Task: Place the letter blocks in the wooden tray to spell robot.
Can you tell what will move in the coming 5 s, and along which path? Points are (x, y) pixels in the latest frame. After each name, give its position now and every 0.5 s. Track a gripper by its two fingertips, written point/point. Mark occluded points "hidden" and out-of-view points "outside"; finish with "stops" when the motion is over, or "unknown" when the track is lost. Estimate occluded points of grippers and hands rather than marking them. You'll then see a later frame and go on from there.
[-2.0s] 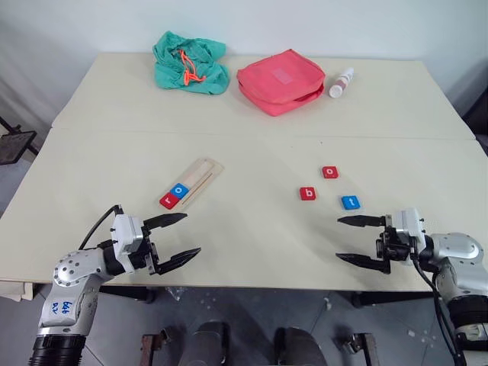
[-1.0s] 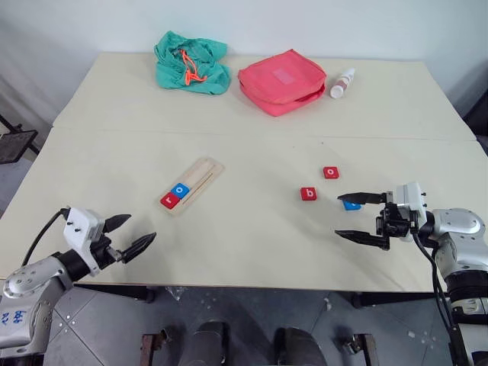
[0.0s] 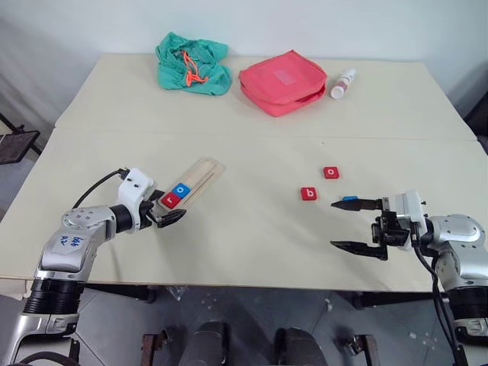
wooden tray: (191, 185) (194, 185) (233, 203) (258, 219) (276, 232) stops
red letter r block: (171, 200) (175, 197) (206, 213) (228, 223) (244, 229) stops
blue letter o block: (181, 191) (188, 187) (224, 204) (248, 218) (266, 228) stops
left gripper: (165, 192)/(187, 210) (166, 192)/(185, 210) (203, 204)/(214, 229) (228, 211)/(233, 241) (248, 216)/(249, 248) (241, 214)/(243, 248) (221, 208)/(224, 245) (201, 203)/(206, 242) (202, 202)/(208, 241) (203, 201)/(210, 240) (205, 201)/(212, 240)
right gripper: (330, 205)/(330, 242) (332, 203)/(329, 240) (339, 203)/(339, 242) (349, 209)/(347, 247) (359, 217)/(354, 256) (363, 218)/(354, 252) (368, 219)/(351, 247) (373, 220)/(348, 241) (354, 202)/(327, 217) (328, 178)/(299, 186) (314, 181)/(288, 190)

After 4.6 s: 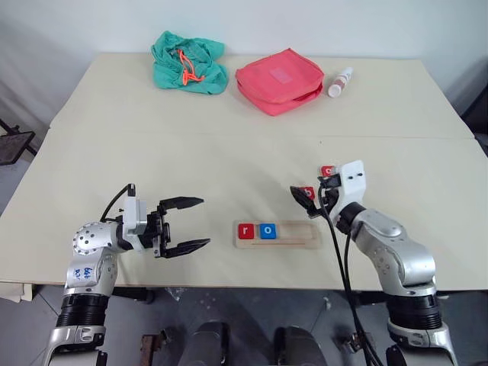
red letter b block: (307, 193) (304, 192) (303, 192) (309, 191) (336, 201) (349, 227) (348, 226) (349, 226) (349, 226) (347, 225) (336, 216)
left gripper: (204, 201)/(210, 239) (205, 201)/(212, 241) (206, 202)/(213, 242) (205, 204)/(212, 243) (209, 199)/(214, 239) (212, 202)/(216, 242) (212, 203)/(217, 243) (212, 208)/(217, 248) (209, 216)/(214, 257) (207, 216)/(214, 257) (207, 209)/(214, 250)
right gripper: (317, 178)/(290, 187) (314, 182)/(288, 191) (310, 186)/(288, 194) (314, 188)/(301, 193) (345, 200)/(327, 204) (358, 227)/(339, 228) (355, 224)/(333, 231) (352, 216)/(331, 242) (348, 211)/(346, 244) (344, 213)/(348, 239) (336, 207)/(336, 226)

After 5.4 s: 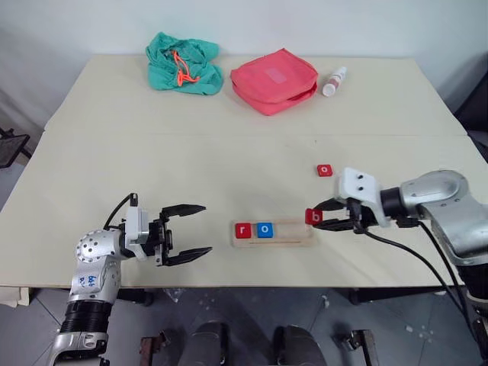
red letter b block: (313, 217) (288, 224) (281, 230) (281, 230) (281, 230) (280, 231) (278, 231) (277, 231) stops
right gripper: (313, 208)/(313, 226) (288, 216)/(288, 233) (281, 214)/(283, 246) (287, 222)/(288, 239) (292, 229)/(291, 233) (308, 218)/(305, 223) (324, 206)/(319, 213) (345, 205)/(333, 215) (356, 199)/(338, 211) (368, 193)/(343, 206) (363, 177)/(334, 191)

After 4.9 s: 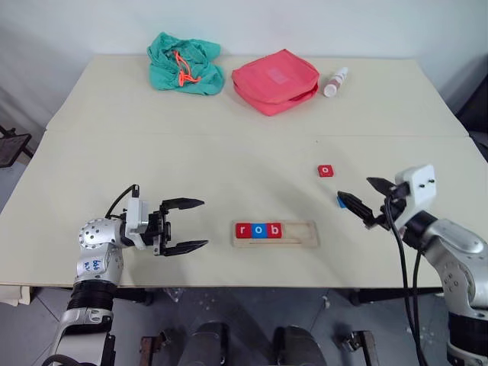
red letter o block: (326, 171) (323, 170) (320, 169) (321, 173) (335, 193) (348, 213) (354, 226) (350, 229) stops
left gripper: (204, 203)/(209, 242) (203, 206)/(209, 245) (203, 209)/(208, 249) (202, 210)/(208, 250) (204, 208)/(209, 247) (205, 205)/(209, 244) (202, 202)/(207, 241) (195, 205)/(199, 244) (198, 208)/(201, 247) (199, 218)/(201, 258) (194, 227)/(198, 269)
right gripper: (366, 178)/(337, 192) (350, 172)/(324, 184) (335, 165)/(312, 176) (328, 165)/(307, 176) (343, 188)/(322, 196) (357, 211)/(338, 215) (363, 225)/(344, 227) (360, 227)/(340, 229) (363, 226)/(336, 232) (356, 220)/(343, 252) (347, 216)/(345, 249)

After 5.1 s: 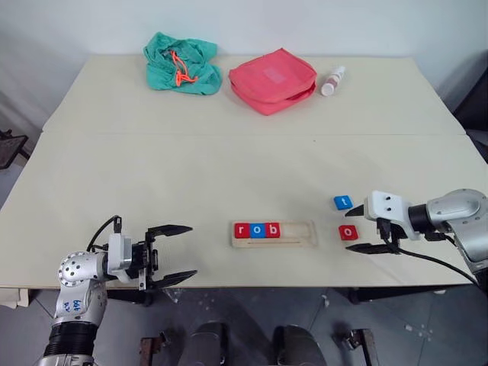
red letter o block: (348, 232) (345, 228) (303, 220) (294, 225) (291, 228) stops
blue letter t block: (343, 202) (343, 202) hidden hidden hidden hidden (347, 204) (348, 204) (350, 205) (345, 228) (343, 227)
left gripper: (193, 229)/(197, 271) (194, 221)/(200, 264) (198, 216)/(202, 257) (199, 215)/(204, 257) (201, 214)/(205, 255) (203, 211)/(207, 252) (206, 209)/(210, 249) (209, 204)/(213, 243) stops
right gripper: (345, 215)/(345, 248) (343, 220)/(342, 236) (301, 211)/(300, 228) (293, 217)/(292, 234) (289, 214)/(288, 242) (298, 211)/(294, 245) (362, 197)/(338, 217) (361, 201)/(332, 208) (359, 203)/(341, 206) (355, 226)/(335, 230) (357, 226)/(325, 228)

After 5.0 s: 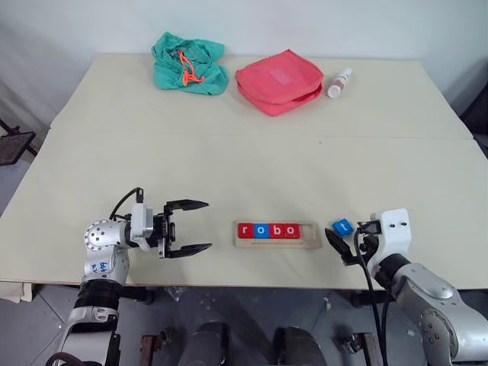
blue letter t block: (343, 227) (341, 226) (339, 226) (328, 225) (310, 223) (307, 229) stops
left gripper: (209, 204)/(213, 244) (206, 210)/(211, 250) (202, 214)/(208, 253) (201, 213)/(207, 253) (202, 210)/(209, 250) stops
right gripper: (357, 226)/(325, 228) (348, 213)/(340, 241) (338, 208)/(342, 241) (327, 211)/(330, 238) (312, 216)/(312, 233) (306, 220)/(307, 237) (303, 216)/(303, 233) (297, 221)/(299, 231) (300, 238)/(300, 242) (309, 237)/(308, 241) (294, 213)/(294, 216)

